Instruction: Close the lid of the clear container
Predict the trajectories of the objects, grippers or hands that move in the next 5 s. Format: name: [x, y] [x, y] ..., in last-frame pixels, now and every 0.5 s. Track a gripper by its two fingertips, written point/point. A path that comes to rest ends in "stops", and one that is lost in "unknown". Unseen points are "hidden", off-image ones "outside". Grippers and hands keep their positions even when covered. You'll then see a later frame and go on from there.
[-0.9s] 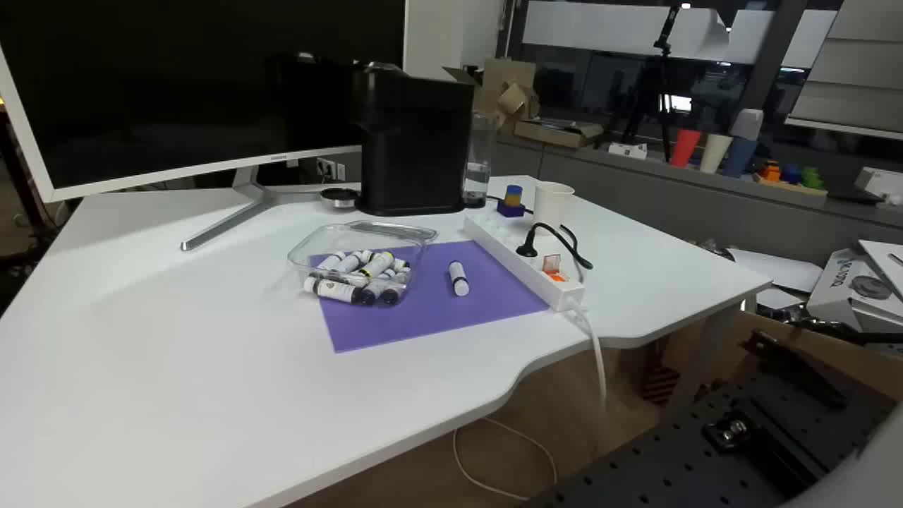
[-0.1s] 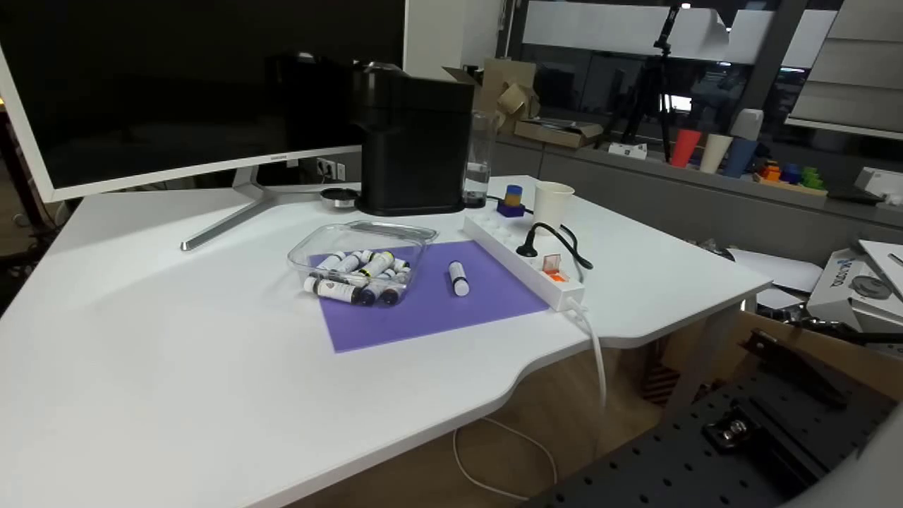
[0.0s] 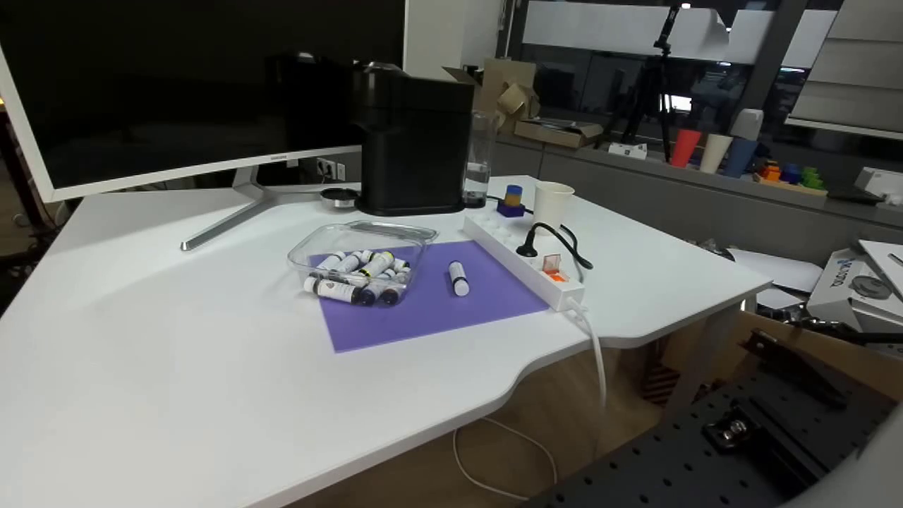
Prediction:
black robot gripper: outside outside [501, 89]/[562, 117] [468, 128]/[517, 171] [461, 137]/[508, 179] [443, 190]/[486, 223] [427, 209]/[466, 245] [419, 216]/[455, 253] [406, 216]/[440, 254] [397, 208]/[430, 246] [390, 198]/[423, 236]

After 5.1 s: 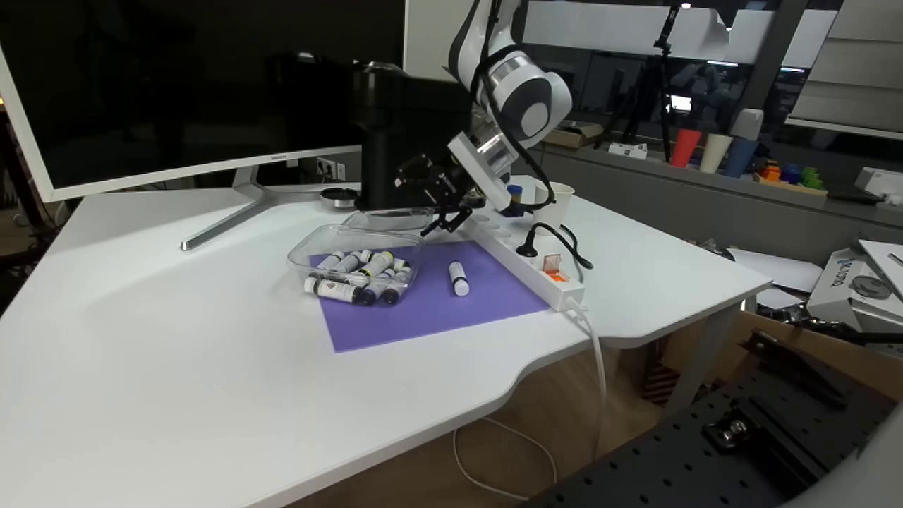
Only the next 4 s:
clear plastic hinged lid: [388, 222] [384, 205] [380, 188] [378, 181] [377, 181] [372, 184] [357, 233] [354, 250] [354, 251]
black robot gripper: [389, 196]/[422, 234] [378, 172]/[409, 205] [367, 149]/[395, 176] [368, 139]/[398, 167] [371, 143]/[402, 171] [368, 154]/[408, 179] [355, 160]/[406, 181] [368, 159]/[420, 178] [382, 158]/[433, 176]

